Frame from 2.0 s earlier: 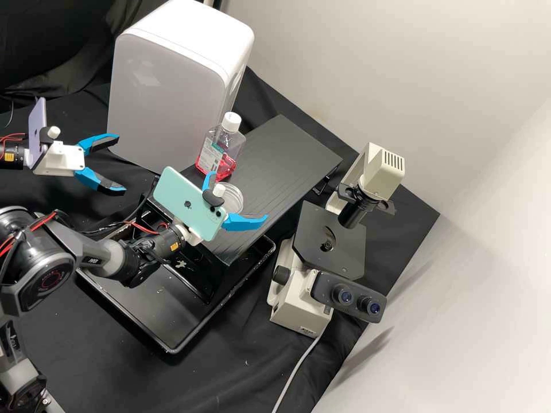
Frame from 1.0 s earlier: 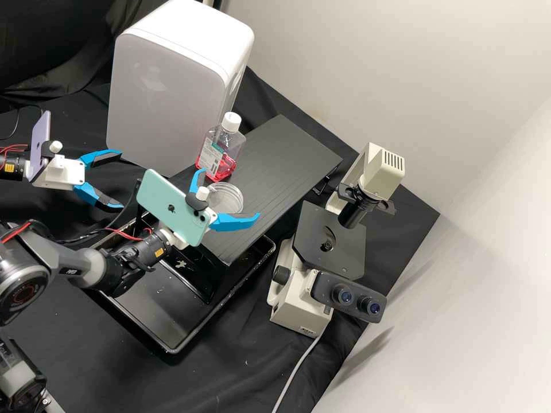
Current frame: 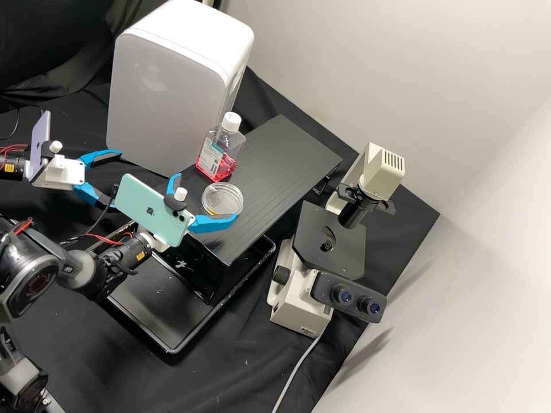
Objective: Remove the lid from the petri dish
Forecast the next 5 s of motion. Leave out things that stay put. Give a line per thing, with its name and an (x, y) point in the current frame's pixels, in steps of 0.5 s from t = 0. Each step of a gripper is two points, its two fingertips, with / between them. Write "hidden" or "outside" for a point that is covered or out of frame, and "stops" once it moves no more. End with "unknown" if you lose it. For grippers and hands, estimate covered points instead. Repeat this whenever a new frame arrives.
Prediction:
clear petri dish lid: (222, 199) (222, 199) (222, 199) (222, 199) (222, 199) (222, 199) (224, 200) (226, 200) (226, 203) (224, 207) (222, 210)
clear petri dish base: (222, 201) (222, 201) (222, 201) (222, 201) (222, 201) (222, 201) (224, 202) (225, 203) (225, 206) (223, 209) (221, 213)
robot's right gripper: (233, 218)/(181, 178) (229, 226)/(179, 187) (245, 229)/(197, 188) (245, 220)/(205, 187) (242, 218)/(212, 191) (242, 216)/(211, 189) (239, 221)/(208, 194) (236, 227)/(204, 200) (242, 236)/(193, 194) (238, 228)/(206, 199) (238, 228)/(206, 199)

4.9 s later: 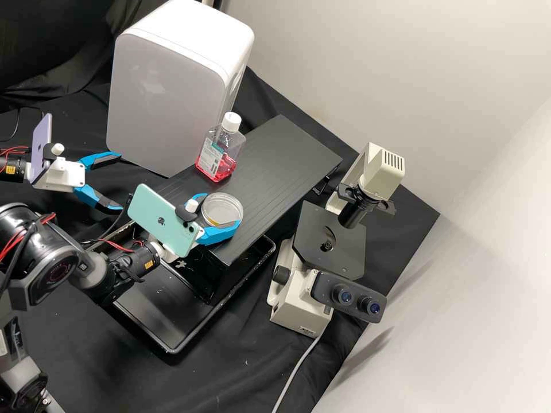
clear petri dish lid: (222, 209) (220, 213) (220, 213) (220, 213) (220, 213) (222, 213) (225, 213) (228, 213) (222, 205) (210, 191) (202, 189)
robot's left gripper: (117, 208)/(116, 157) (119, 206)/(117, 155) (119, 205)/(116, 155) (119, 205)/(116, 154) (120, 204)/(116, 153) (120, 205)/(116, 155) (121, 204)/(117, 154) (122, 204)/(117, 153) (122, 204)/(117, 153) (122, 204)/(117, 153) (121, 197)/(118, 147)
robot's right gripper: (236, 226)/(205, 199) (241, 237)/(193, 195) (237, 227)/(205, 199) (238, 228)/(206, 199) (238, 228)/(206, 199) (241, 228)/(209, 198) (241, 218)/(208, 187) (217, 198)/(181, 171) (214, 207)/(178, 181) (220, 217)/(168, 179) (221, 218)/(168, 180)

